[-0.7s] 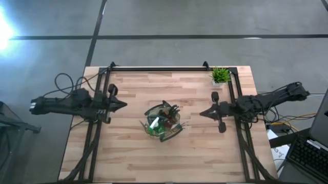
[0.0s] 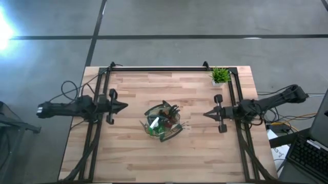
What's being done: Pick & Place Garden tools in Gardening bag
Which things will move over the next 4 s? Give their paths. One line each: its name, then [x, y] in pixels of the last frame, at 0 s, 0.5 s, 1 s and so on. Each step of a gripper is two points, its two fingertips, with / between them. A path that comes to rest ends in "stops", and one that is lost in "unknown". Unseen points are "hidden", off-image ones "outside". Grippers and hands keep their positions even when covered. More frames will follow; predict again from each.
robot's right gripper: [203, 115]/[203, 115] [203, 109]/[203, 109] [201, 107]/[201, 107] [202, 107]/[202, 107] [208, 104]/[208, 104] stops

